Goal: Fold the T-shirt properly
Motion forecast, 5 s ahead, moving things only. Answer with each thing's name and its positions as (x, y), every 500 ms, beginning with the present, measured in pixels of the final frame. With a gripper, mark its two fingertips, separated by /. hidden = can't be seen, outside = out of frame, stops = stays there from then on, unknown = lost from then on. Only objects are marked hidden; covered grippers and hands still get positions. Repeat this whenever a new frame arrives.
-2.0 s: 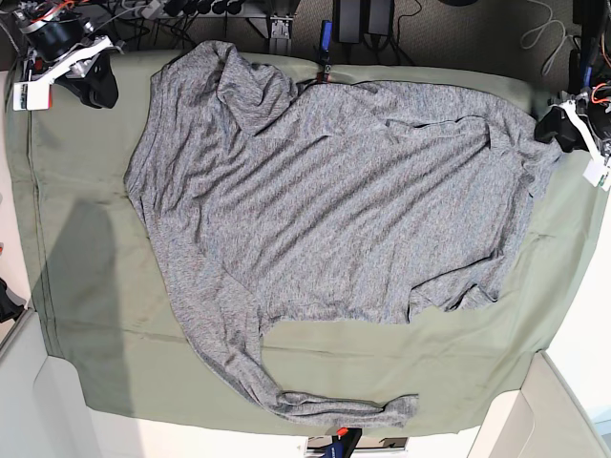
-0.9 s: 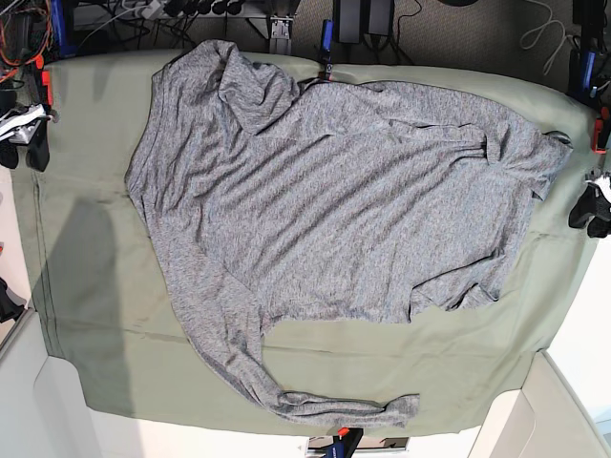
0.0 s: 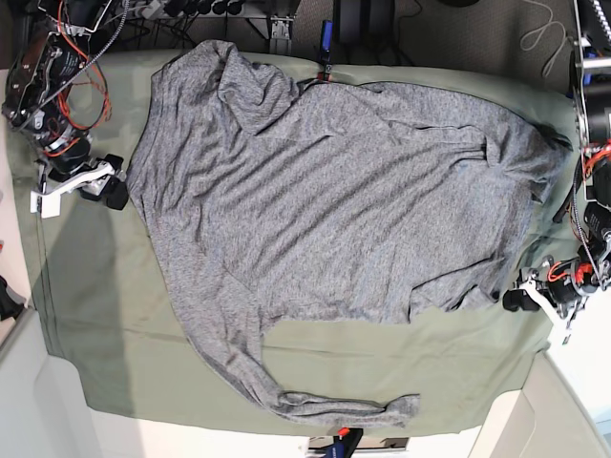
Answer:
robot's left gripper: (523, 302)/(503, 301) (495, 302)/(474, 302) (489, 305)/(487, 305) (523, 307)/(521, 307) (509, 338)/(507, 338) (485, 340)/(483, 339) (483, 335)/(481, 334) (481, 334)/(479, 333) (475, 308)/(473, 308) stops
robot's right gripper: (112, 208)/(92, 200) (115, 214)/(95, 205) (116, 217)/(96, 209) (59, 256)/(35, 250) (8, 316)/outside (67, 337)/(37, 338) (165, 370)/(133, 380) (203, 305)/(174, 311) (171, 315)/(143, 316) (170, 300)/(144, 302) (186, 296)/(160, 298)

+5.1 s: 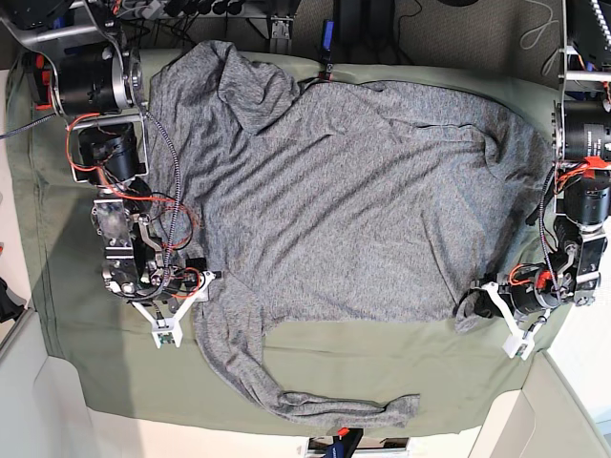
grey long-sleeved T-shirt: (327, 211) (327, 212) (328, 213) (331, 204) (327, 184) (324, 177) stops
robot's left gripper: (476, 308)/(475, 308) (481, 312)/(479, 311) (505, 320)/(503, 320) (546, 296)/(544, 296) (546, 250)/(544, 249) (536, 225)/(534, 224) (540, 226)/(530, 223) (544, 230)/(528, 225) (539, 262)/(523, 258) (523, 256)/(506, 252) (523, 256)/(507, 253)
robot's right gripper: (194, 296)/(168, 298) (183, 301)/(182, 301) (178, 333)/(177, 333) (165, 269)/(164, 269) (142, 219)/(141, 220) (133, 187)/(132, 187) (138, 184)/(126, 186) (152, 214)/(127, 218) (210, 303)/(185, 307) (231, 298)/(201, 310) (236, 294)/(206, 305)

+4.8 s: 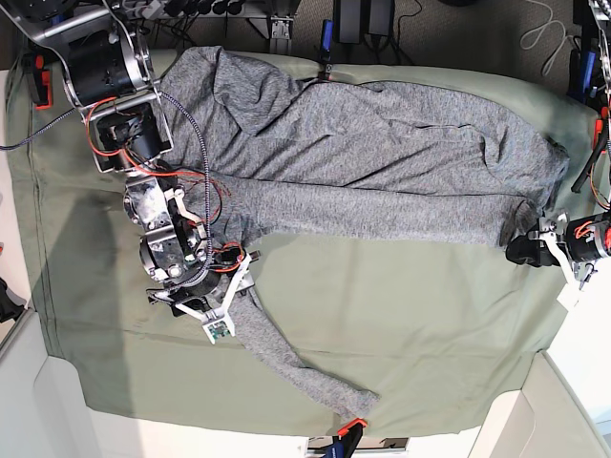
grey long-sleeved T-shirt: (324, 177) (325, 176) (329, 174) (330, 173) (329, 173) (328, 173) (328, 173) (328, 173) (329, 172) (331, 170) (333, 168)
robot's left gripper: (523, 256)/(506, 252) (524, 259)/(508, 256) (525, 262)/(509, 259) (541, 291)/(525, 289) (493, 315)/(476, 308) (404, 311)/(380, 295) (389, 326)/(364, 315) (355, 329)/(330, 319) (353, 314)/(326, 305) (315, 304)/(303, 299) (377, 314)/(375, 313)
robot's right gripper: (236, 297)/(206, 308) (227, 297)/(224, 298) (307, 284)/(305, 284) (352, 237)/(351, 238) (351, 225)/(324, 244) (241, 251)/(209, 256) (311, 217)/(280, 228) (283, 234)/(248, 244) (244, 190)/(209, 197) (242, 181)/(207, 188) (189, 190)/(154, 194)

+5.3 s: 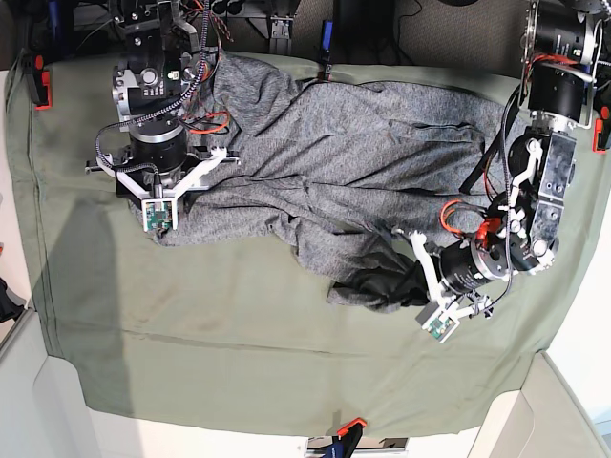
robot's left gripper: (391, 294)/(389, 293) (468, 264)/(465, 262) (468, 208)/(439, 189) (485, 268)/(457, 260) (472, 252)/(445, 242) (449, 255)/(447, 254) (511, 248)/(510, 248) (555, 202)/(531, 195) (586, 211)/(567, 215) (547, 195)/(531, 201) (521, 183)/(511, 188)
robot's right gripper: (176, 220)/(150, 221) (168, 216)/(167, 216) (168, 215)/(167, 215) (168, 210)/(167, 210) (174, 209)/(173, 209) (174, 209)/(173, 209) (173, 208)/(172, 208) (192, 208)/(191, 208) (186, 199)/(185, 200) stops

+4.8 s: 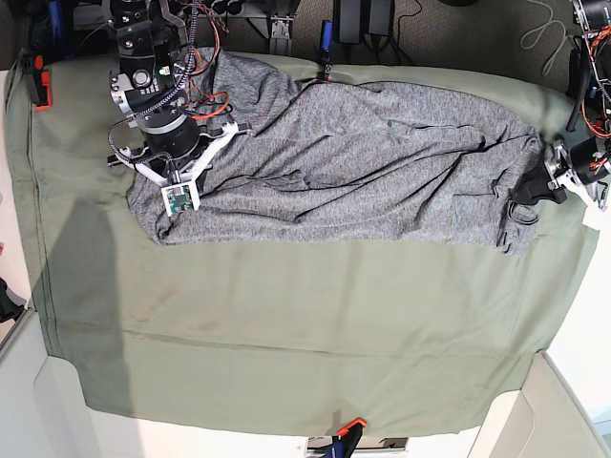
grey long-sleeved T-shirt: (327, 159) (325, 159) (303, 157) (287, 155) stops
robot's left gripper: (526, 187)/(514, 193) (508, 191)/(506, 192) (481, 206)/(477, 204) (357, 141)/(353, 136) (347, 166)/(332, 144) (399, 250)/(381, 231) (389, 251)/(369, 233) (382, 246)/(382, 245) (401, 259)/(376, 235) (388, 237)/(377, 228) (386, 261)/(382, 256)

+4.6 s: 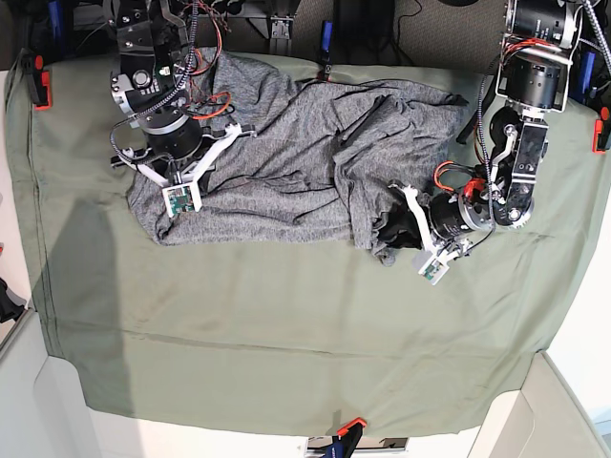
grey long-sleeved T-shirt: (290, 154) (291, 155) (291, 155) (291, 156) (291, 156) (294, 156) (295, 156) (295, 157) (299, 157) (303, 158) (328, 160)
robot's left gripper: (385, 236)/(379, 231) (385, 258)/(382, 253) (381, 235)/(372, 223) (377, 220)/(361, 198) (373, 223)/(357, 202) (373, 224)/(357, 203) (373, 224)/(358, 202) (373, 225)/(357, 204) (400, 260)/(383, 243) (425, 261)/(417, 252) (451, 202)/(444, 196)
robot's right gripper: (195, 200)/(194, 200) (195, 199)/(194, 199) (196, 198)/(195, 199) (159, 172)/(132, 171) (135, 151)/(102, 144) (170, 154)/(136, 146) (171, 161)/(136, 154) (177, 156)/(143, 149) (218, 155)/(183, 153) (204, 154)/(203, 154) (285, 183)/(283, 183)

